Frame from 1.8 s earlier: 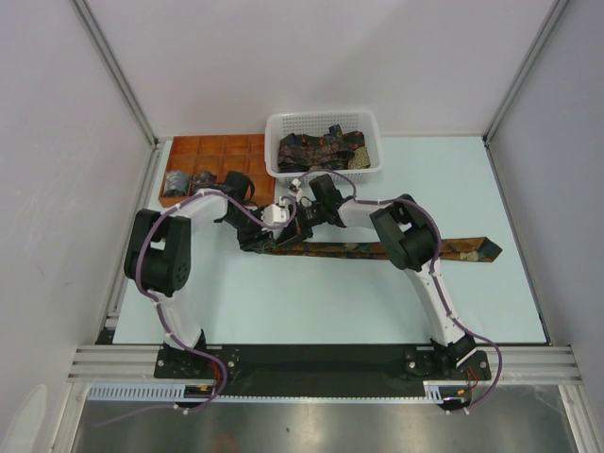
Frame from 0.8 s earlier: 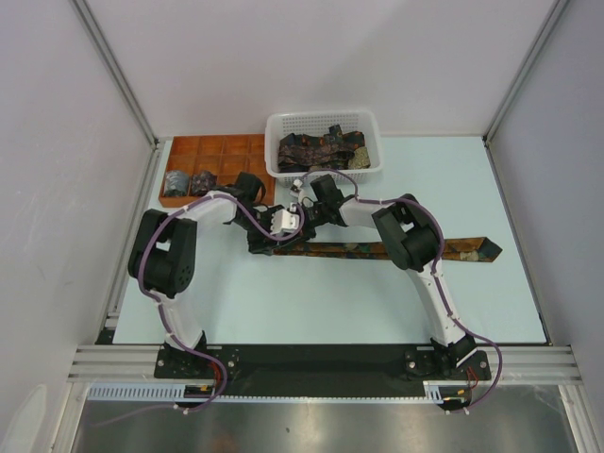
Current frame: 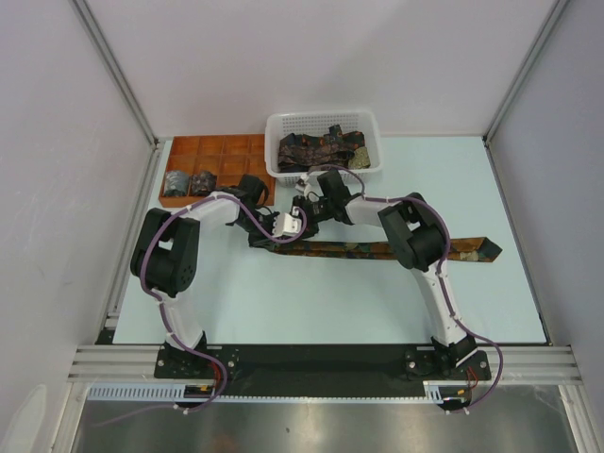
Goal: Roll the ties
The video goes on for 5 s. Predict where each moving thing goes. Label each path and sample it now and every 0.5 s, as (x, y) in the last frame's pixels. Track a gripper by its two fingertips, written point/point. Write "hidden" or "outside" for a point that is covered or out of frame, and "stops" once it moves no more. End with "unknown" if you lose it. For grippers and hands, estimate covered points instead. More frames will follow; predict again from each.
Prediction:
robot's left gripper: (274, 244)/(273, 249) (274, 245)/(273, 249) (273, 245)/(273, 250) (273, 245)/(273, 250) (273, 242)/(273, 251) (269, 237)/(269, 258) (280, 234)/(279, 247) (287, 241)/(286, 250) stops
robot's right gripper: (280, 237)/(285, 240) (277, 237)/(282, 239) (278, 240)/(283, 243) (276, 239)/(281, 242) (278, 242)/(278, 242) (286, 245)/(286, 245) (290, 244)/(290, 244) (290, 244)/(291, 244) (293, 237)/(297, 240) (285, 242)/(290, 245) (286, 245)/(288, 245)

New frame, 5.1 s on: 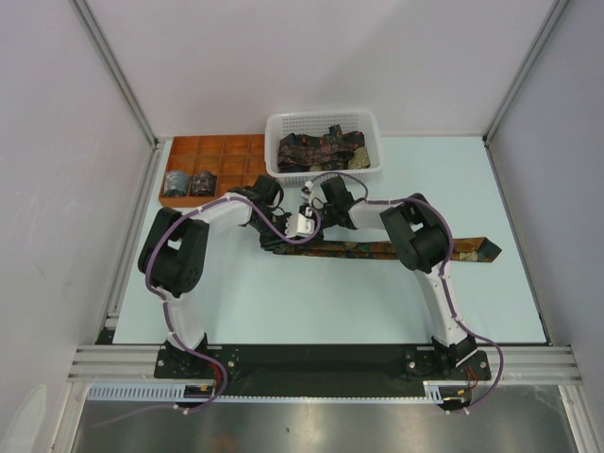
robot's left gripper: (284, 243)/(283, 253) (273, 237)/(274, 255) (282, 241)/(282, 253) (291, 241)/(291, 250) (295, 244)/(294, 253) (294, 245)/(293, 251) (294, 245)/(293, 251) (293, 244)/(292, 251) (288, 237)/(287, 258) (296, 235)/(297, 256) (305, 238)/(304, 258)
robot's right gripper: (287, 246)/(287, 246) (293, 245)/(293, 245) (294, 245)/(294, 245) (296, 246)/(296, 246) (297, 246)/(297, 246) (302, 239)/(306, 243) (298, 239)/(302, 243) (299, 242)/(299, 242) (311, 245)/(311, 245) stops

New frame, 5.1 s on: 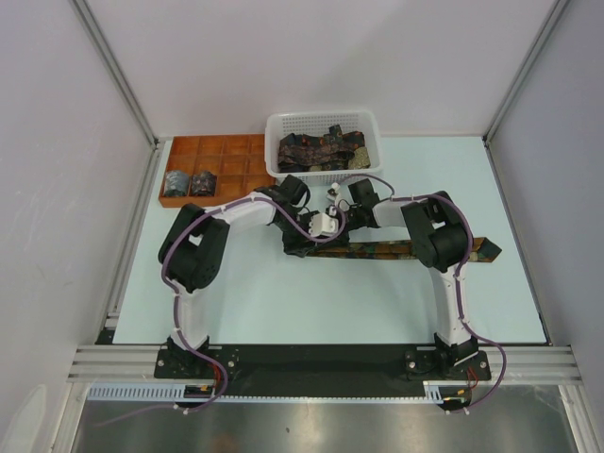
orange and green patterned tie: (402, 250) (392, 250) stops
robot's left gripper: (305, 240)/(304, 256) (293, 242)/(291, 252) (285, 237)/(285, 255) (294, 240)/(294, 247) (304, 241)/(304, 250) (301, 245)/(300, 253) (300, 245)/(300, 253) (301, 244)/(300, 254) (299, 239)/(299, 260) (298, 236)/(299, 256) (309, 242)/(308, 249)

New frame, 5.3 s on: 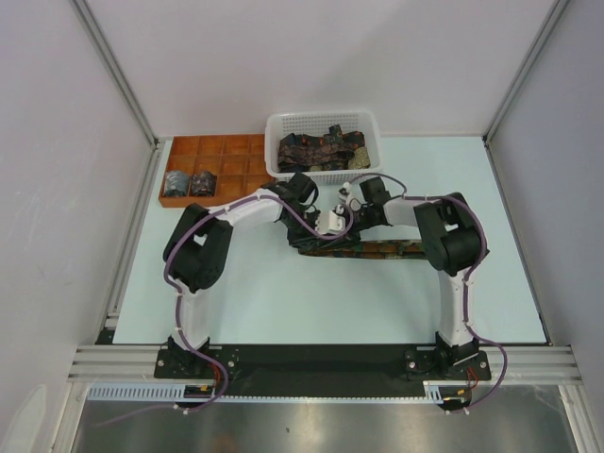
orange and green patterned tie: (394, 250) (394, 250) (395, 250) (395, 250) (392, 250) (389, 249) (390, 249) (391, 249) (389, 249) (382, 250) (379, 250)
robot's left gripper: (308, 244)/(308, 250) (308, 244)/(308, 250) (308, 242)/(307, 253) (301, 233)/(302, 257) (313, 240)/(312, 252) (312, 242)/(311, 249) (313, 243)/(313, 250) (312, 235)/(312, 255) (312, 231)/(314, 254) (311, 240)/(312, 252) (309, 245)/(308, 252)

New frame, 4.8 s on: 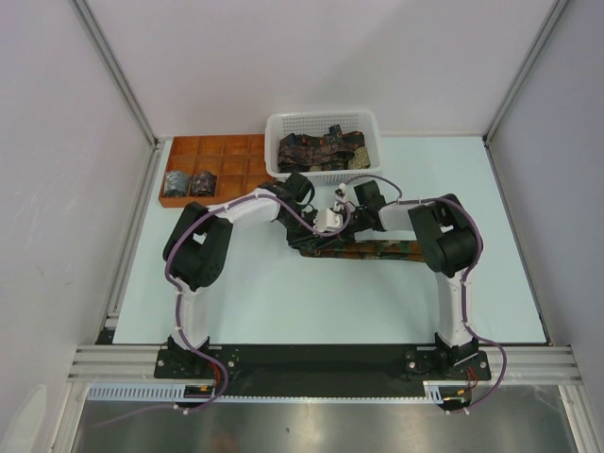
robot's left gripper: (309, 244)/(308, 251) (309, 245)/(308, 252) (309, 242)/(308, 258) (311, 232)/(312, 256) (318, 238)/(318, 257) (312, 245)/(312, 251) (311, 245)/(311, 251) (310, 246)/(310, 252) (310, 246)/(309, 252) (310, 239)/(310, 257) (309, 224)/(312, 250)
robot's right gripper: (317, 246)/(318, 247) (319, 242)/(325, 246) (321, 247)/(321, 247) (331, 251)/(331, 251) (327, 252)/(327, 252) (327, 244)/(331, 246) (329, 246)/(331, 246) (327, 246)/(332, 247) (315, 241)/(321, 244) (323, 245)/(323, 245) (336, 248)/(336, 248)

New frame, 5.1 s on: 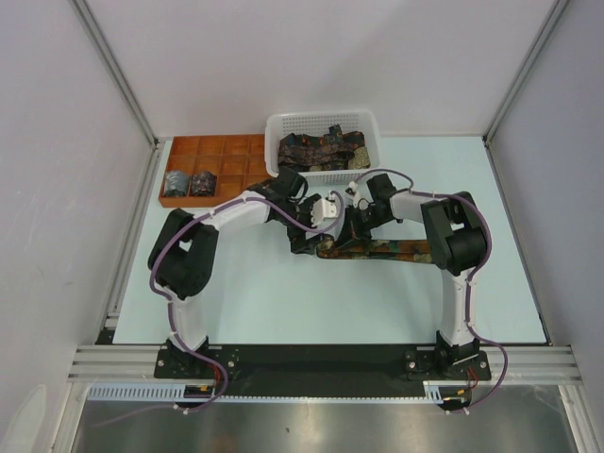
orange and green patterned tie: (380, 250) (377, 251) (370, 252) (370, 252) (372, 252) (373, 250) (368, 248) (361, 248) stops
robot's left gripper: (313, 227)/(315, 253) (316, 242)/(316, 255) (312, 246)/(311, 254) (312, 246)/(312, 255) (314, 241)/(314, 258) (316, 228)/(318, 253) (315, 238)/(315, 261) (308, 240)/(310, 264) (307, 247)/(307, 256) (305, 248)/(304, 256) (303, 245)/(303, 254)
robot's right gripper: (335, 248)/(335, 248) (326, 249)/(326, 249) (328, 244)/(333, 247) (323, 242)/(329, 246) (329, 249)/(329, 249) (339, 251)/(339, 251) (326, 252)/(326, 252) (321, 253)/(321, 253) (322, 249)/(327, 251) (347, 250)/(350, 251) (343, 247)/(348, 250)

